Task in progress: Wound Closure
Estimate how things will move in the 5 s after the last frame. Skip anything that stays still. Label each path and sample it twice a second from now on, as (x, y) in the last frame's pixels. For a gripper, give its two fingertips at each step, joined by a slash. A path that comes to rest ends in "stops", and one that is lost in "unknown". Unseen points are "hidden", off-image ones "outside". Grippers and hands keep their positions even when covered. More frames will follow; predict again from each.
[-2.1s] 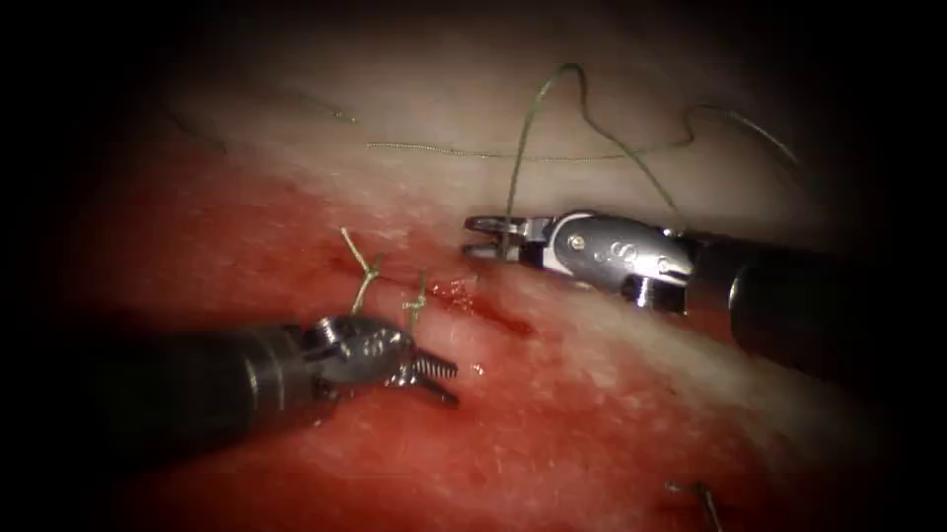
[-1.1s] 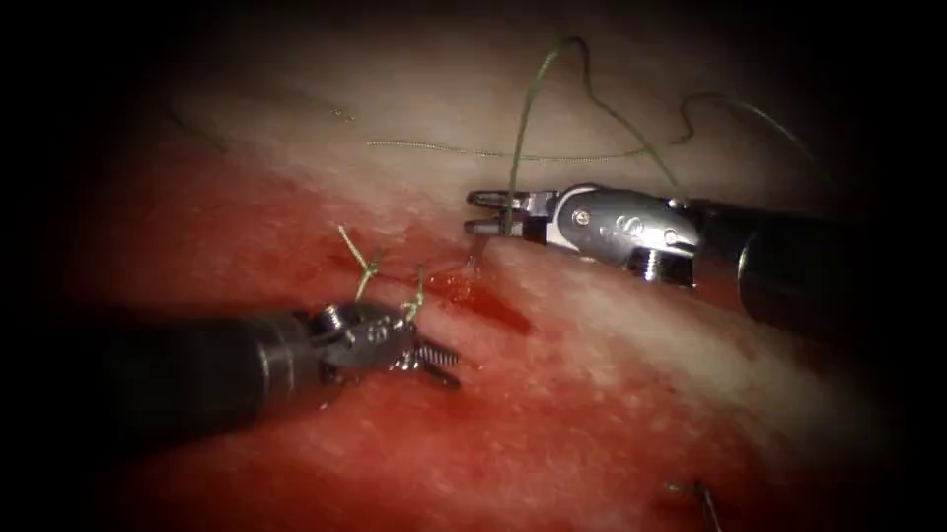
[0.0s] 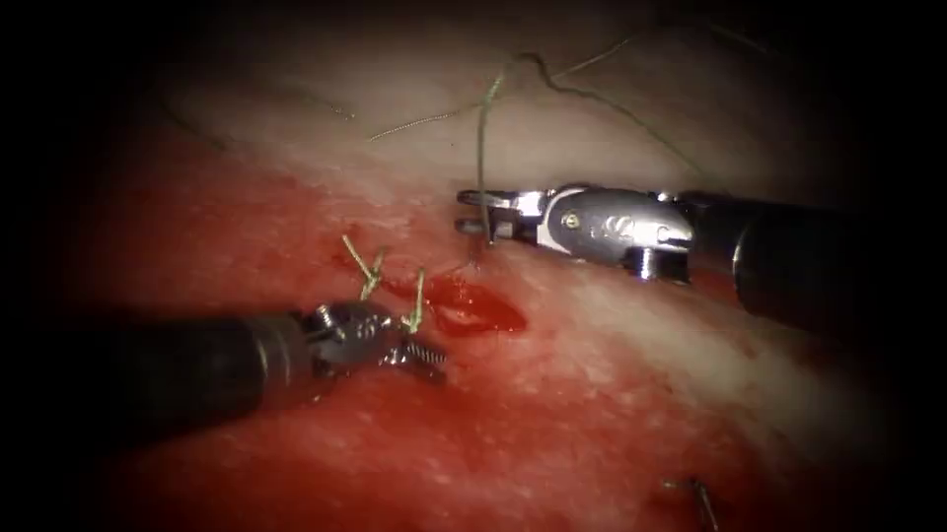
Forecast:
curved metal suture needle: (482, 248) (476, 247) (469, 245) (463, 245) (460, 248) (461, 283) (463, 317) (464, 319) (464, 299) (465, 283) (466, 292)
long green suture thread: (577, 100) (572, 94) (567, 87) (562, 81) (562, 81) (557, 95) (552, 110) (548, 108) (544, 96) (542, 86) (550, 92)
right gripper: (457, 197)/(454, 225) (450, 188)/(446, 216) (442, 180)/(438, 207) (435, 175)/(431, 201) (429, 186)/(425, 211) (428, 221)/(424, 243) (428, 256)/(423, 275) (430, 260)/(426, 277) (435, 242)/(431, 259) (440, 228)/(437, 244) (443, 239)/(439, 257)

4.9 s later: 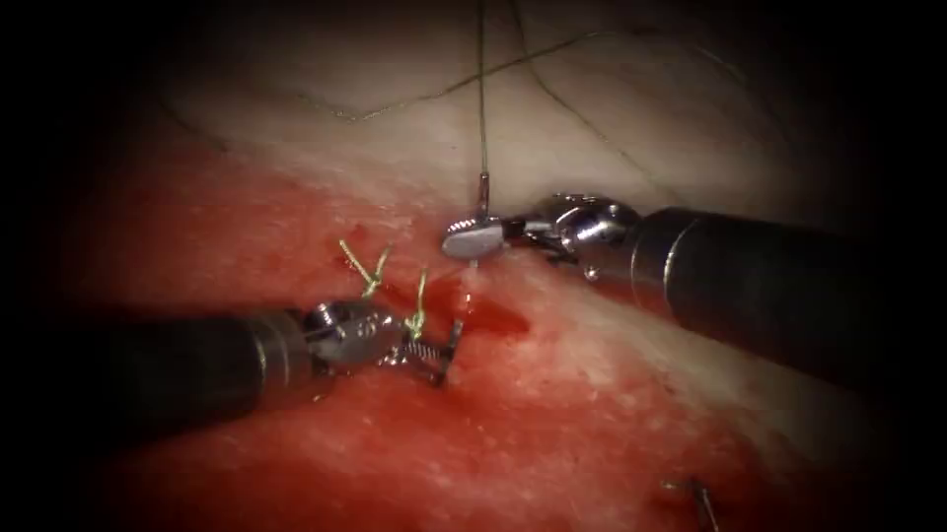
curved metal suture needle: (468, 281) (457, 337) (460, 308) (466, 287) (463, 279) (447, 265) (447, 281) (450, 349) (448, 355) (450, 262) (478, 235)
long green suture thread: (547, 86) (559, 115) (558, 99) (555, 92) (556, 93) (560, 103) (570, 118) (577, 133) (589, 130) (587, 139) (578, 129)
left gripper: (445, 355)/(442, 381) (444, 356)/(444, 389) (443, 345)/(439, 390) (462, 339)/(448, 391) (480, 322)/(461, 384) (473, 319)/(466, 352) (475, 334)/(472, 358) (475, 356)/(472, 375) (457, 395)/(451, 417) (469, 353)/(466, 381) (502, 331)/(499, 359)
right gripper: (447, 229)/(442, 247) (428, 276)/(425, 296) (452, 228)/(455, 281) (499, 215)/(514, 267) (507, 221)/(521, 274) (509, 233)/(520, 286) (522, 233)/(530, 287) (516, 241)/(519, 285) (512, 263)/(515, 306) (516, 283)/(523, 322) (516, 279)/(522, 316)

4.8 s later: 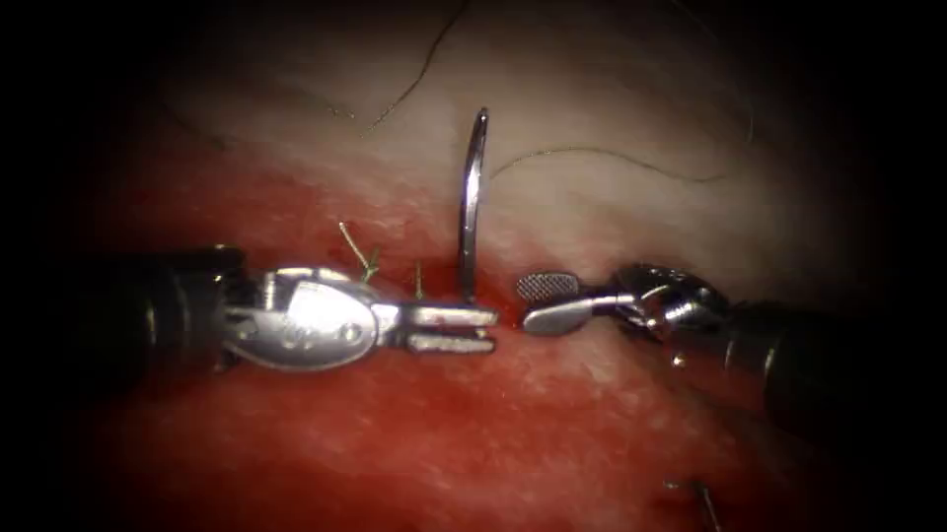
curved metal suture needle: (469, 222) (490, 256) (507, 284) (512, 287) (506, 313) (516, 310) (504, 307) (494, 297) (487, 285) (479, 272) (473, 248)
long green suture thread: (580, 126) (575, 134) (571, 140) (571, 140) (571, 140) (571, 140) (569, 142) (550, 131) (528, 117) (506, 103) (500, 106)
left gripper: (496, 316)/(494, 346) (510, 352)/(507, 379) (522, 381)/(516, 405) (527, 384)/(521, 408) (530, 363)/(504, 462) (495, 377)/(485, 415) (451, 337)/(448, 351) (446, 312)/(445, 330) (451, 295)/(453, 318) (456, 278)/(460, 307) (441, 284)/(445, 313)
right gripper: (516, 285)/(524, 324) (515, 269)/(519, 305) (512, 256)/(513, 288) (488, 276)/(493, 290) (485, 280)/(489, 292) (501, 261)/(503, 278) (496, 243)/(496, 263) (489, 229)/(488, 250) (484, 217)/(481, 237) (479, 204)/(475, 225) (479, 179)/(471, 202)

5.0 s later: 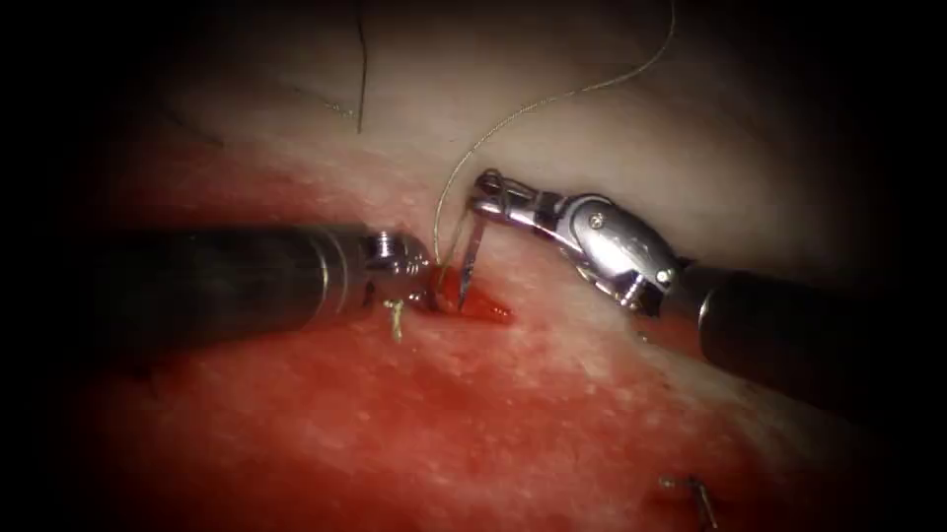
curved metal suture needle: (473, 248) (457, 259) (449, 262) (445, 267) (436, 273) (442, 277) (443, 280) (445, 278) (444, 286) (442, 296) (445, 305)
long green suture thread: (500, 106) (503, 112) (501, 112) (500, 114) (495, 115) (495, 115) (495, 115) (494, 115) (490, 117) stops
left gripper: (441, 284)/(445, 313) (423, 296)/(431, 315) (422, 296)/(429, 314) (418, 296)/(424, 314) (410, 301)/(416, 318) (397, 320)/(398, 341) (397, 385)/(402, 405) (412, 380)/(418, 398) (409, 385)/(414, 402) (400, 396)/(404, 412) (399, 398)/(403, 415)
right gripper: (479, 179)/(471, 202) (460, 197)/(451, 222) (450, 200)/(442, 225) (444, 209)/(436, 233) (434, 218)/(424, 241) (442, 221)/(433, 246) (437, 224)/(429, 248) (437, 223)/(428, 246) (436, 226)/(428, 247) (434, 229)/(428, 248) (436, 239)/(430, 258)

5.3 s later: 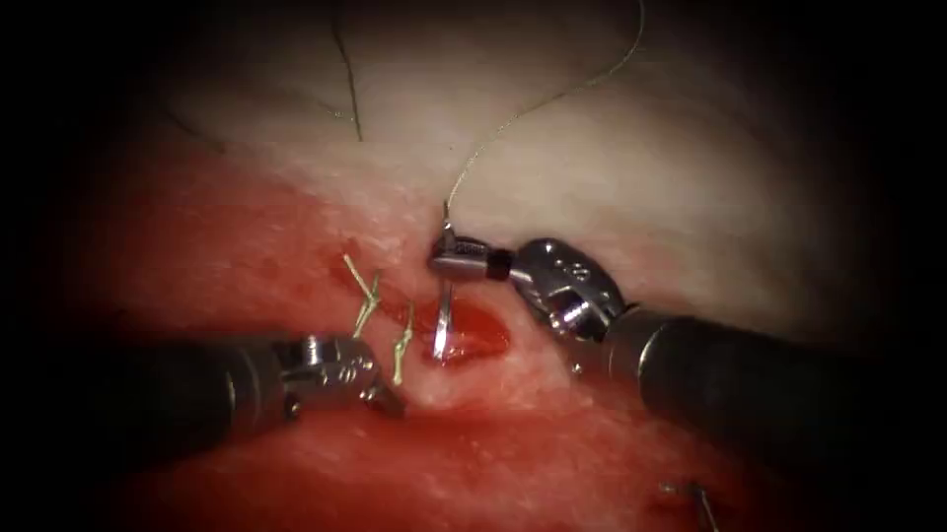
curved metal suture needle: (444, 310) (445, 313) (438, 318) (447, 332) (444, 339) (450, 331) (450, 330) (454, 336) (457, 370) (440, 375) (397, 321)
long green suture thread: (482, 121) (473, 121) (451, 126) (447, 128) (433, 130) (441, 130) (441, 130) (440, 133) (435, 146) (436, 154) (435, 159)
left gripper: (398, 399)/(402, 417) (400, 400)/(404, 418) (400, 402)/(404, 420) (399, 399)/(401, 416) (408, 385)/(404, 408) (437, 367)/(420, 411) (460, 361)/(425, 429) (485, 382)/(473, 423) (476, 403)/(469, 428) (457, 392)/(448, 412) (415, 370)/(405, 399)
right gripper: (435, 244)/(429, 263) (431, 263)/(426, 278) (419, 273)/(414, 288) (432, 302)/(429, 312) (447, 300)/(449, 315) (492, 247)/(505, 275) (507, 241)/(519, 278) (507, 242)/(518, 279) (507, 243)/(518, 280) (506, 245)/(516, 282) (485, 267)/(483, 315)

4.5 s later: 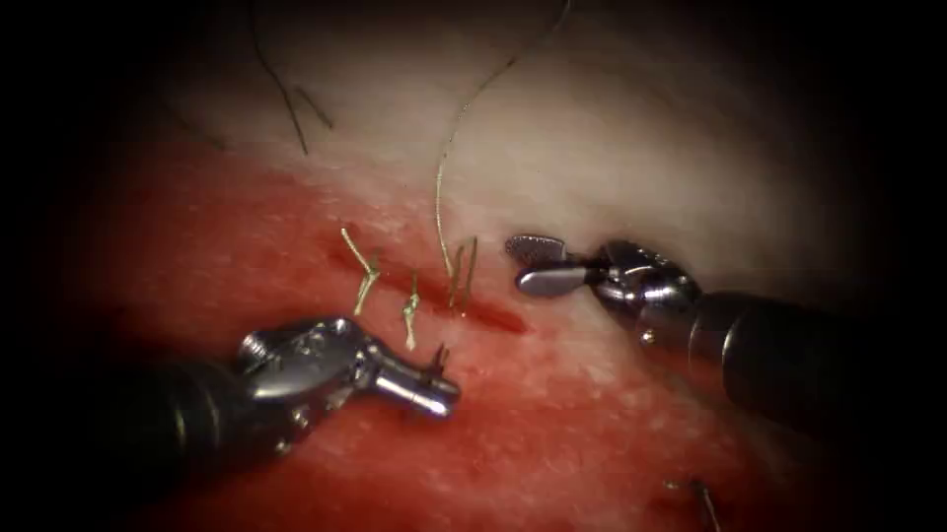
curved metal suture needle: (440, 375) (397, 321) (354, 266) (337, 252) (307, 273) (259, 275) (192, 239) (169, 229) (179, 241) (181, 239) (179, 231)
long green suture thread: (436, 154) (435, 159) (433, 164) (434, 168) (423, 212) (377, 282) (338, 298) (330, 290) (337, 300) (352, 295) (371, 275)
left gripper: (457, 392)/(448, 412) (415, 370)/(405, 399) (372, 349)/(361, 386) (353, 347)/(342, 389) (307, 365)/(296, 406) (256, 363)/(247, 402) (188, 322)/(180, 361) (162, 309)/(152, 349) (173, 319)/(164, 359) (175, 315)/(166, 355) (173, 306)/(165, 345)
right gripper: (506, 245)/(516, 282) (485, 267)/(483, 315) (464, 288)/(450, 348) (447, 311)/(436, 344) (444, 390)/(439, 403) (417, 456)/(413, 465) (443, 417)/(435, 463) (454, 343)/(442, 414) (441, 360)/(434, 397) (446, 390)/(441, 420) (455, 393)/(449, 447)

